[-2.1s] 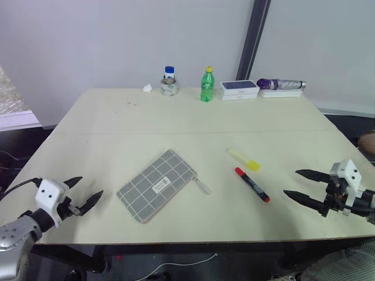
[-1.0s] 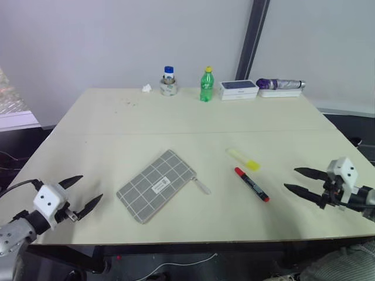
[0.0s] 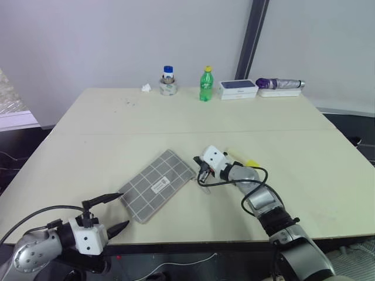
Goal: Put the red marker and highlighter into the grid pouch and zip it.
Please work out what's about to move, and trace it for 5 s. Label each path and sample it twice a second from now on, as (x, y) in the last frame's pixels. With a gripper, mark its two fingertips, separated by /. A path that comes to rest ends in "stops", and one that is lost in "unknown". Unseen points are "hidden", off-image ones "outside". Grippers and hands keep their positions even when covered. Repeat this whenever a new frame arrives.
gray grid zipper pouch: (156, 186) (157, 183) (157, 180) (155, 177) (154, 175) (157, 173) (164, 169) (172, 164) stops
left gripper: (124, 194)/(129, 221) (133, 194)/(135, 214) (140, 197)/(137, 208) (142, 196)/(137, 204) (141, 193)/(137, 201) (144, 191)/(140, 198) (151, 185)/(148, 192) (160, 179)/(157, 186) (157, 177)/(154, 184) stops
right gripper: (193, 158)/(198, 173) (192, 160)/(196, 174) (192, 162)/(195, 175) (200, 159)/(197, 173) (205, 162)/(196, 173) (190, 175)/(187, 177) (182, 179)/(179, 183) (175, 186)/(172, 190) (206, 173)/(197, 186) (245, 166)/(229, 184) (272, 169)/(252, 183)

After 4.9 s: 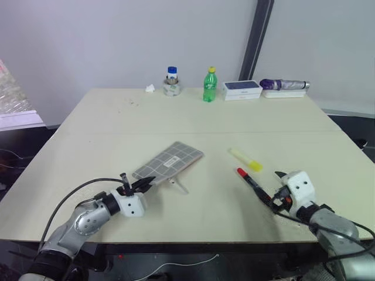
gray grid zipper pouch: (168, 163) (172, 162) (171, 162) (172, 157) (174, 157) (175, 160) (176, 160) (179, 162) (178, 164) (176, 169) (174, 170)
yellow highlighter: (246, 160) (245, 160) (246, 158) (224, 157) (215, 162) (222, 162) (216, 164) (203, 170) (191, 172) (184, 173) (177, 175)
red and black marker: (255, 186) (255, 184) (247, 189) (251, 187) (255, 186) (251, 188) stops
left gripper: (156, 177)/(153, 184) (159, 174)/(156, 181) (159, 176)/(156, 183) (158, 167)/(156, 174) (160, 167)/(158, 174) (162, 170)/(159, 177) (163, 172)/(161, 179) (166, 176)/(163, 183) (164, 179)/(160, 186) (157, 175)/(153, 181) (151, 174)/(148, 180)
right gripper: (274, 172)/(254, 188) (264, 155)/(246, 162) (260, 160)/(250, 167) (238, 161)/(231, 169) (230, 166)/(223, 174) (236, 166)/(230, 173) (229, 169)/(223, 176) (215, 169)/(211, 179) (200, 168)/(198, 178) (191, 167)/(191, 178) (185, 166)/(184, 180)

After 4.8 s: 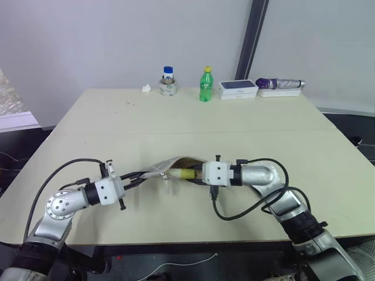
gray grid zipper pouch: (175, 169) (172, 171) (174, 170) (177, 169) (181, 169) (186, 171) (191, 173) (193, 175) (195, 174) (197, 169) (197, 166)
red and black marker: (250, 187) hidden (253, 185) (254, 185) (237, 185) (221, 183) (201, 182) (188, 180) hidden hidden hidden
left gripper: (151, 172)/(148, 178) (152, 177)/(148, 184) (153, 179)/(149, 186) (156, 180)/(153, 187) (161, 181)/(157, 189) (166, 184)/(162, 191) (172, 184)/(168, 191) (175, 185)/(170, 191) (176, 183)/(172, 190) (178, 179)/(175, 186) (180, 173)/(176, 180)
right gripper: (186, 167)/(185, 179) (184, 164)/(182, 183) (208, 159)/(201, 182) (243, 174)/(230, 189) (244, 186)/(235, 194) (225, 182)/(221, 189) (204, 179)/(203, 185) (198, 170)/(192, 187) (204, 176)/(194, 199) (205, 197)/(195, 215) (180, 179)/(166, 184)

